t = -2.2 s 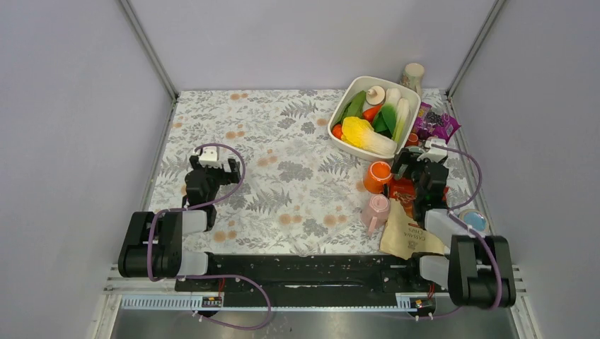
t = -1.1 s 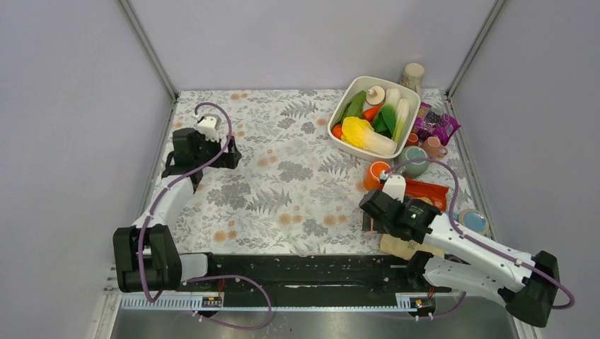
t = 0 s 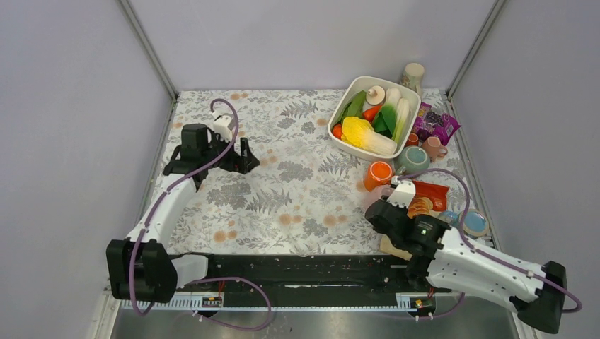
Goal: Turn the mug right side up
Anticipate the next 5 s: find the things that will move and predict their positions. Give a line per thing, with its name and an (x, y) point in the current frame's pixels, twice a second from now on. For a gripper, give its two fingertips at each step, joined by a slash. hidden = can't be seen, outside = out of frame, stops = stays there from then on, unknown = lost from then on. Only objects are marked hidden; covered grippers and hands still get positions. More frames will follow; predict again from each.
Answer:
large pink mug: (376, 199) (347, 164) (320, 149) (309, 149) (286, 157) (262, 162) stops
large orange mug with black handle: (379, 176) (379, 176) (379, 176) (379, 176) (379, 176) (379, 176) (379, 176) (379, 176) (379, 176) (376, 174) (365, 159)
robot's left gripper: (240, 156)/(259, 162) (281, 153)/(292, 166) (301, 154)/(307, 160) (307, 153)/(307, 154) (292, 159)/(293, 160) (263, 165)/(264, 166) (261, 169)/(262, 170) (261, 160)/(267, 171) (265, 150)/(276, 168) (271, 152)/(283, 170) (284, 154)/(298, 168)
robot's right gripper: (376, 215)/(380, 216) (337, 173)/(340, 173) (313, 167)/(316, 166) (310, 161)/(312, 161) (298, 170)/(316, 173) (298, 186)/(319, 185) (336, 176)/(360, 179) (378, 182)/(406, 186) (381, 195)/(399, 193) (383, 189)/(384, 189) (374, 172)/(376, 171)

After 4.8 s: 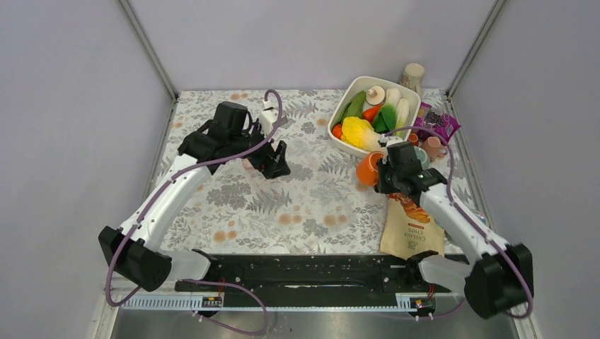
large orange mug with black handle: (370, 169) (355, 139) (335, 140) (328, 138) (308, 143) (296, 144) (293, 152) stops
robot's left gripper: (277, 155)/(291, 171) (304, 153)/(316, 163) (319, 144)/(328, 153) (326, 148)/(326, 148) (307, 152)/(307, 153) (296, 150)/(296, 151) (291, 157)/(292, 160) (293, 143)/(298, 157) (279, 139)/(293, 157) (275, 146)/(290, 164) (275, 146)/(289, 164)
robot's right gripper: (379, 185)/(382, 185) (353, 159)/(354, 159) (333, 161)/(334, 161) (325, 159)/(328, 159) (316, 175)/(333, 177) (334, 188)/(355, 187) (350, 191)/(374, 191) (382, 177)/(409, 182) (398, 165)/(421, 176) (397, 169)/(410, 180) (404, 174)/(407, 178)

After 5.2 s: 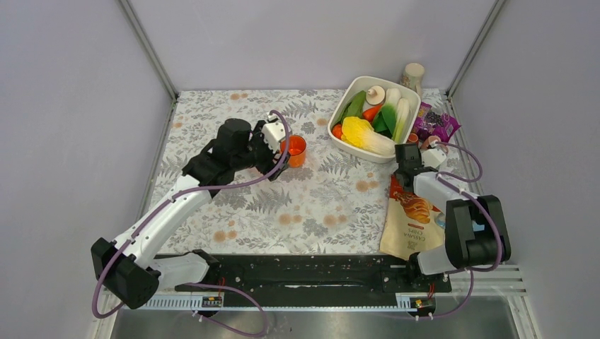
green mug: hidden hidden (391, 172) (378, 167) (371, 155) (363, 149) (353, 150) (327, 164) (289, 185) (274, 185) (274, 185)
robot's left gripper: (275, 146)/(289, 165) (287, 156)/(300, 172) (314, 168)/(327, 178) (338, 186)/(350, 187) (355, 173)/(366, 173) (355, 164)/(363, 165) (355, 157)/(355, 157) (329, 172)/(330, 173) (290, 196)/(291, 198) (275, 199)/(275, 202) (279, 184)/(280, 202)
robot's right gripper: (405, 175)/(408, 179) (402, 178)/(406, 181) (386, 182)/(390, 185) (378, 176)/(380, 179) (372, 167)/(373, 170) (364, 166)/(365, 169) (350, 167)/(351, 170) (343, 174)/(353, 183) (358, 176)/(377, 183) (370, 180)/(393, 187) (418, 145)/(444, 157)

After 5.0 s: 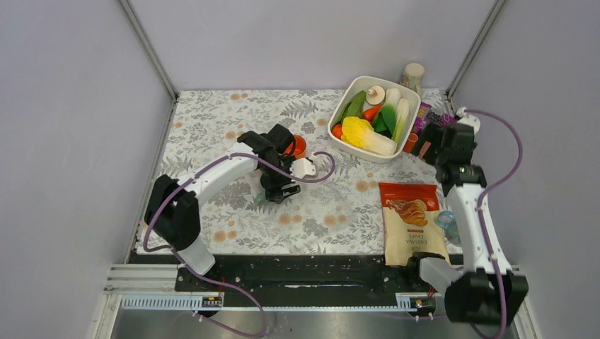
small dusty pink mug: (432, 148) (432, 148) (432, 149) (430, 151) (430, 151) (429, 153) (428, 150) (403, 149) (352, 145) (331, 142) (328, 141)
robot's left gripper: (279, 185)/(280, 203) (279, 177)/(283, 199) (277, 175)/(283, 196) (278, 173)/(284, 194) (278, 172)/(284, 193) (279, 172)/(284, 194) (284, 171)/(289, 192) (293, 166)/(301, 186) (308, 149)/(318, 167) (320, 143)/(325, 151) (322, 149)/(323, 151)
robot's right gripper: (418, 146)/(443, 158) (416, 140)/(441, 137) (421, 146)/(441, 133) (420, 154)/(436, 143) (421, 156)/(438, 144) (420, 160)/(431, 151) (422, 152)/(436, 144) (406, 154)/(423, 149) (340, 156)/(353, 147) (323, 152)/(330, 141) (318, 151)/(324, 139)

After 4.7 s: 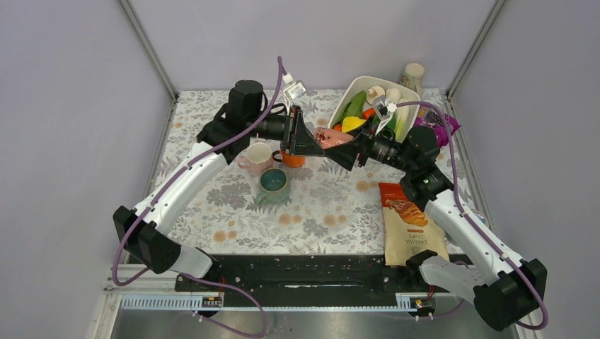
small dusty pink mug: (331, 140) (326, 142) (321, 146) (314, 157) (306, 172) stops
small orange mug: hidden hidden hidden (412, 143) (412, 143) (412, 143) (412, 143) (412, 143) (411, 146) (408, 156) (407, 158)
robot's left gripper: (323, 148)/(325, 151) (321, 150)/(322, 151) (323, 149)/(323, 149) (321, 157)/(322, 158) (314, 176)/(315, 177) (312, 179)/(315, 181) (309, 167)/(322, 179) (304, 155)/(317, 172) stops
robot's right gripper: (323, 151)/(330, 140) (318, 152)/(322, 139) (313, 159)/(318, 145) (319, 170)/(333, 154) (375, 162)/(402, 159) (414, 160)/(442, 169) (422, 141)/(443, 151) (411, 135)/(425, 145) (412, 133)/(424, 143) (410, 150)/(427, 159) (404, 148)/(424, 157)

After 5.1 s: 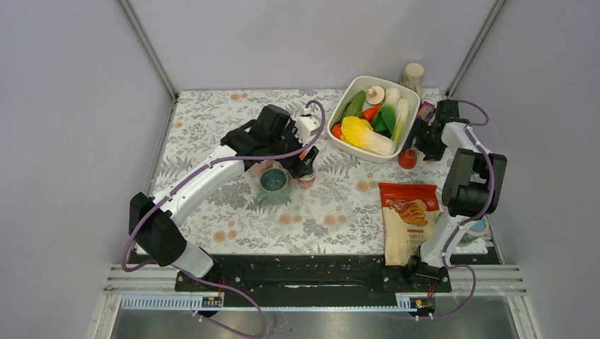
small orange mug: (407, 158) (419, 166) (419, 166) (419, 166) (420, 166) (425, 166) (425, 171) (411, 169) (388, 165) (364, 156) (342, 149)
robot's left gripper: (300, 155)/(312, 171) (300, 155)/(313, 172) (300, 155)/(312, 172) (297, 158)/(308, 176) (297, 159)/(309, 176) (296, 157)/(307, 174) (295, 157)/(307, 173) (298, 158)/(310, 174) (303, 164)/(314, 178) (307, 158)/(318, 168) (316, 141)/(325, 156)
robot's right gripper: (404, 149)/(423, 158) (410, 165)/(428, 174) (416, 160)/(436, 154) (410, 168)/(419, 152) (413, 166)/(420, 152) (416, 159)/(417, 157) (416, 164)/(417, 162) (399, 161)/(400, 159) (374, 156)/(375, 154) (349, 135)/(350, 133) (335, 135)/(336, 133)

